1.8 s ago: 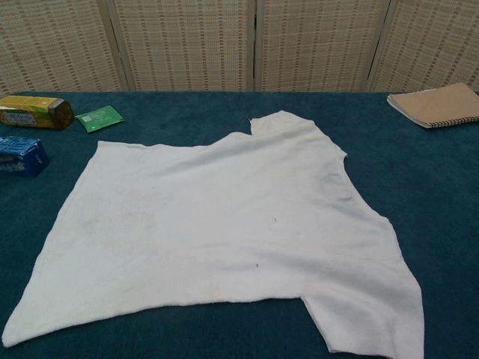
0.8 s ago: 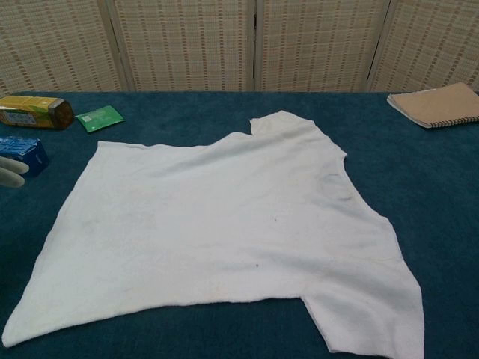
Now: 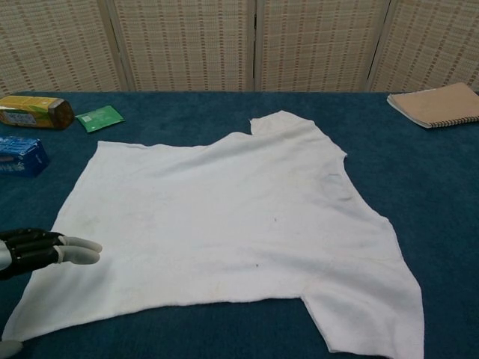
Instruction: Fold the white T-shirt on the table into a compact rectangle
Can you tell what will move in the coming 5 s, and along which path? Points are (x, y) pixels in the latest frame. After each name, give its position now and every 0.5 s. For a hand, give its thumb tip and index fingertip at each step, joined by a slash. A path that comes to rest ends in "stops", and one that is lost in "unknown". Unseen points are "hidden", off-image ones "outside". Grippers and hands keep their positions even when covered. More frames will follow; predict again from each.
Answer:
white T-shirt: (228, 232) (228, 232) (229, 232) (230, 231) (231, 230) (231, 229) (231, 229) (231, 229) (232, 229) (233, 227) (236, 224)
left hand: (20, 346)/(98, 258) (29, 339)/(99, 256) (35, 328)/(91, 261) (42, 307)/(73, 273) (48, 286)/(59, 277) (47, 277)/(55, 274) (45, 274)/(53, 272) (42, 276)/(50, 274) (39, 275)/(47, 273) (33, 268)/(41, 266) (19, 256)/(28, 254)
right hand: outside outside outside outside outside outside (462, 260)/(410, 216) (433, 288)/(386, 247) (413, 287)/(383, 259) (405, 280)/(393, 267) (411, 274)/(402, 260)

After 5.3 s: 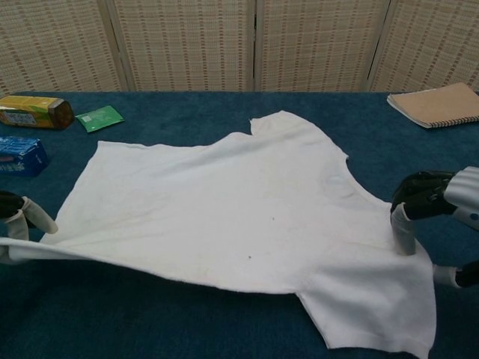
white T-shirt: (239, 221) (246, 228) (251, 245) (243, 265) (234, 274) (229, 266) (226, 256) (225, 248) (225, 241) (225, 236) (224, 231)
left hand: (7, 251)/(18, 248) (0, 251)/(0, 246) outside outside outside outside (3, 235)/(13, 232) (43, 209)/(54, 206) (68, 195)/(79, 192) (73, 191)/(83, 190) (73, 188)/(82, 186)
right hand: (419, 270)/(409, 254) (447, 273)/(436, 255) (474, 285)/(471, 267) outside (478, 328)/(478, 309) (460, 287)/(453, 271) (435, 238)/(422, 225) (410, 215)/(401, 204) (392, 192)/(383, 183) (386, 178)/(378, 168) (384, 172)/(376, 162)

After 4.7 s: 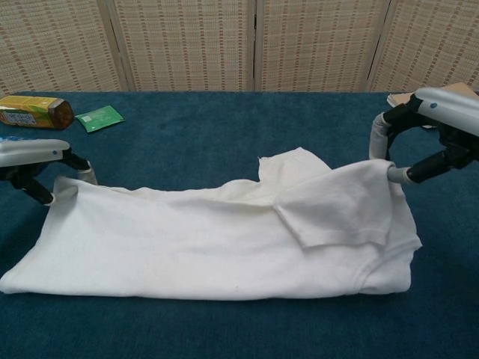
left hand: (76, 189)/(85, 188) (72, 187)/(80, 185) (70, 182)/(91, 160) (57, 161)/(81, 126) (33, 139)/(53, 101) (16, 129)/(36, 89) (11, 126)/(31, 85) (6, 124)/(25, 83) (2, 124)/(20, 82) (0, 121)/(16, 79) (0, 119)/(14, 76)
right hand: (386, 174)/(378, 164) (382, 171)/(375, 161) (377, 169)/(370, 159) (373, 167)/(367, 158) (365, 170)/(361, 163) (358, 174)/(354, 167) (351, 177)/(347, 170) (346, 172)/(342, 166) (344, 173)/(340, 167) (344, 174)/(332, 132) (345, 179)/(325, 125)

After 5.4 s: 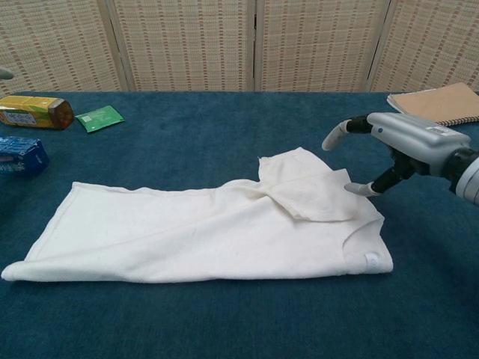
left hand: (0, 119)/(12, 76) (0, 127)/(16, 84) (0, 130)/(16, 86) (0, 131)/(16, 87) (0, 130)/(13, 86) (0, 126)/(8, 81) (0, 128)/(3, 83) outside outside outside (0, 132)/(19, 93)
right hand: (346, 187)/(325, 147) (351, 218)/(335, 189) (350, 217)/(343, 200) (346, 209)/(347, 203) (338, 189)/(342, 184) (331, 150)/(335, 145) (320, 143)/(323, 139) (310, 143)/(314, 139) (309, 142)/(312, 137) (301, 139)/(291, 87) (332, 104)/(312, 43)

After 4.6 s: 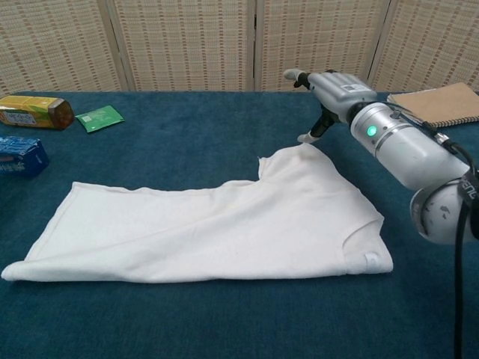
left hand: outside (0, 132)/(19, 93) (0, 162)/(35, 139) (28, 174)/(63, 164) (59, 186)/(85, 174) (71, 192)/(87, 185) (79, 194)/(86, 189) (81, 184)/(85, 180) (70, 178)/(73, 175) (51, 174)/(77, 145) (34, 199)/(76, 156)
right hand: (299, 138)/(285, 74) (340, 95)/(319, 35) (417, 78)/(391, 17) (441, 81)/(416, 23) (460, 79)/(439, 21) (476, 78)/(458, 18) (478, 78)/(473, 18) outside outside outside (478, 88)/(470, 28)

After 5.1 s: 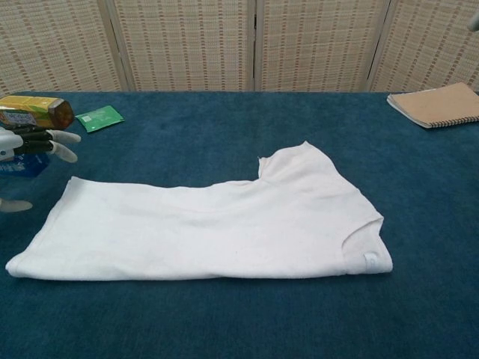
white T-shirt: (215, 224) (215, 224) (215, 224) (215, 224) (215, 224) (215, 224) (215, 224) (216, 223) (223, 218) (256, 216) (267, 212)
left hand: (31, 206)/(76, 160) (41, 227)/(87, 183) (45, 230)/(90, 188) (54, 226)/(100, 188) (58, 218)/(91, 201) (55, 214)/(77, 207) (59, 210)/(75, 206) (71, 199)/(84, 198) (107, 169)/(121, 171) (170, 141)/(182, 142) (223, 130)/(234, 127)

